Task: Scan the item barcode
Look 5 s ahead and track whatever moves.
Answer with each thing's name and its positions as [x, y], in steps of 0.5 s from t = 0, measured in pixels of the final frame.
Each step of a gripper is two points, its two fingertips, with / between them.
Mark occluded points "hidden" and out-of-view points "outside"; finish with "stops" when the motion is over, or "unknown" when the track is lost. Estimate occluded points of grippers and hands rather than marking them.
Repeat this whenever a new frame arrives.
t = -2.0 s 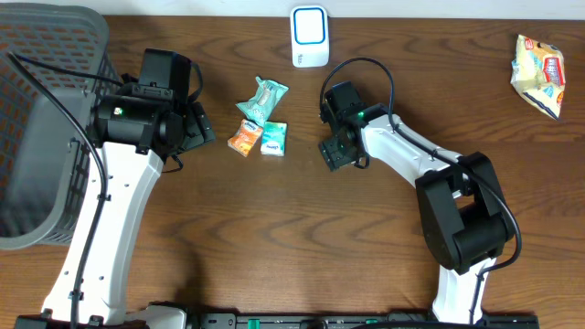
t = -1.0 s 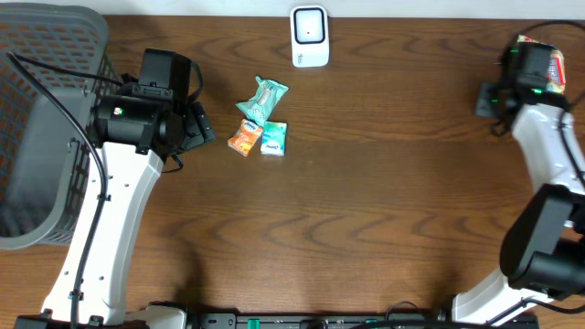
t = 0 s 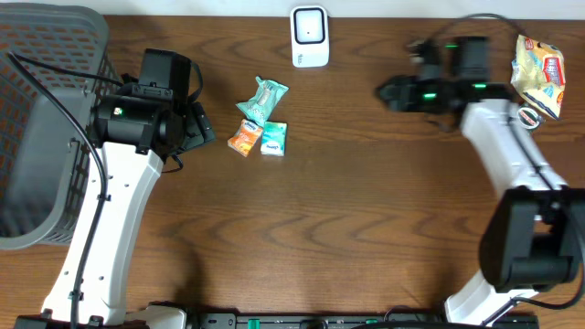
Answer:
teal tissue pack: [273, 139] [273, 139] [285, 139] [291, 139] [290, 140] [292, 143] [295, 141] [296, 141] [301, 137] [308, 129] [339, 96]
right gripper: [377, 95]/[377, 90] [286, 135]/[285, 119] [295, 141]/[295, 127] [299, 145]/[299, 133] [293, 147]/[294, 133] [293, 151]/[299, 131] [296, 149]/[301, 130] [295, 147]/[296, 135] [300, 143]/[300, 134] [309, 134]/[309, 126] [344, 102]/[344, 99]

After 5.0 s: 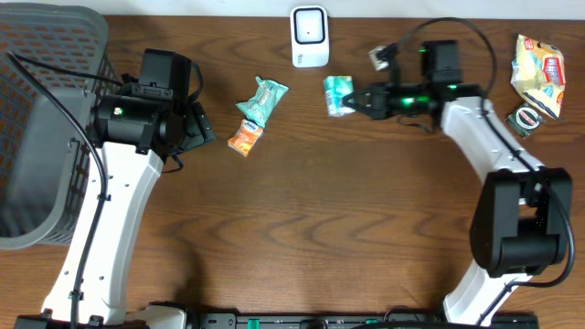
teal tissue pack: [339, 96] [333, 106] [328, 116] [324, 90] hidden hidden hidden [501, 65] [499, 91] [497, 108] [497, 108]
right gripper: [344, 102]/[344, 99] [338, 111]/[338, 107] [332, 121]/[332, 116] [326, 90]/[325, 84] [313, 51]/[314, 45] [305, 38]/[309, 33] [349, 36]/[352, 30] [450, 52]/[450, 45] [495, 88]/[494, 80] [433, 81]/[433, 74] [327, 83]/[327, 78]

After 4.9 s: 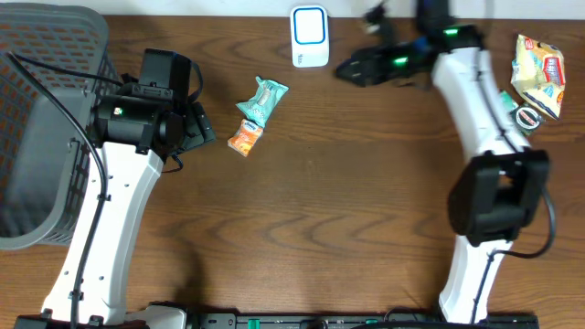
orange tissue pack: [245, 137] [254, 139] [267, 143] [278, 147] [277, 147] [284, 143] [302, 129] [321, 115] [333, 107] hidden hidden
right gripper: [335, 74]/[335, 70] [293, 118]/[293, 110] [280, 135]/[278, 124] [293, 125]/[292, 114] [284, 136]/[282, 128] [286, 138]/[285, 132] [306, 125]/[306, 120] [326, 113]/[326, 108] [326, 78]/[327, 73] [307, 42]/[310, 36] [316, 44]/[319, 38]

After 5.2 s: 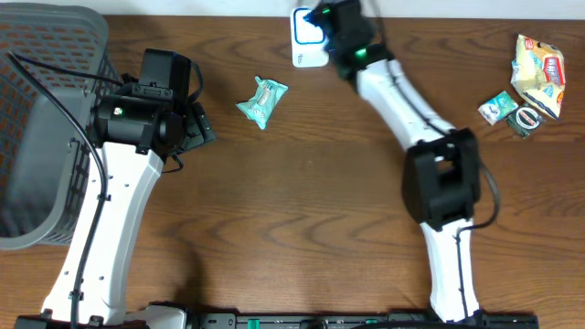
orange tissue pack: hidden [493, 101] [536, 140] [549, 150] stops
mint green wipes pouch: [262, 101] [262, 101] [262, 101] [262, 101] [262, 101] [272, 100] [286, 101] [292, 104] [289, 106] [324, 106] [330, 127]
right gripper: [326, 41]/[329, 36] [481, 98]/[480, 90] [510, 122]/[504, 106] [414, 105]/[414, 87] [313, 105]/[313, 88] [267, 107]/[266, 94] [280, 107]/[279, 95] [279, 105]/[276, 91] [281, 114]/[280, 102] [305, 122]/[309, 110] [319, 129]/[316, 122]

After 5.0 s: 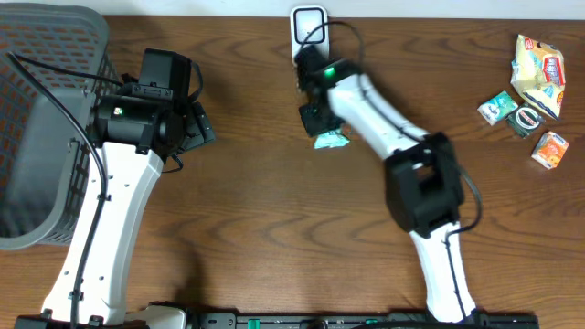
mint green wipes pouch: [330, 127] [323, 135] [343, 146] [350, 145] [349, 145] [348, 138] [341, 133] [336, 129] [342, 154] [354, 158] [354, 155]
right gripper: [319, 129]/[316, 122] [320, 133]/[319, 128] [336, 140]/[336, 137] [348, 142]/[349, 136] [329, 156]/[330, 142] [328, 150]/[333, 135] [338, 134]/[337, 128] [336, 136]/[336, 132] [344, 159]/[344, 155] [367, 156]/[366, 148] [363, 169]/[364, 154]

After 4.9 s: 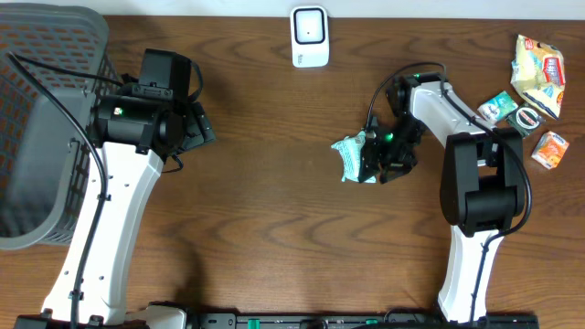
mint green wipes pouch: [354, 158] [353, 141] [351, 128] [348, 111] [345, 94] [348, 101] [352, 109] hidden [335, 158] [337, 168] [331, 164]
right gripper: [361, 180]/[362, 163] [372, 127]/[374, 118] [366, 115]/[368, 108] [363, 104]/[364, 99] [360, 93]/[360, 90] [363, 101]/[363, 96] [367, 110]/[366, 103] [329, 143]/[330, 134] [314, 172]/[319, 160] [329, 172]/[325, 161] [329, 167]/[324, 157]

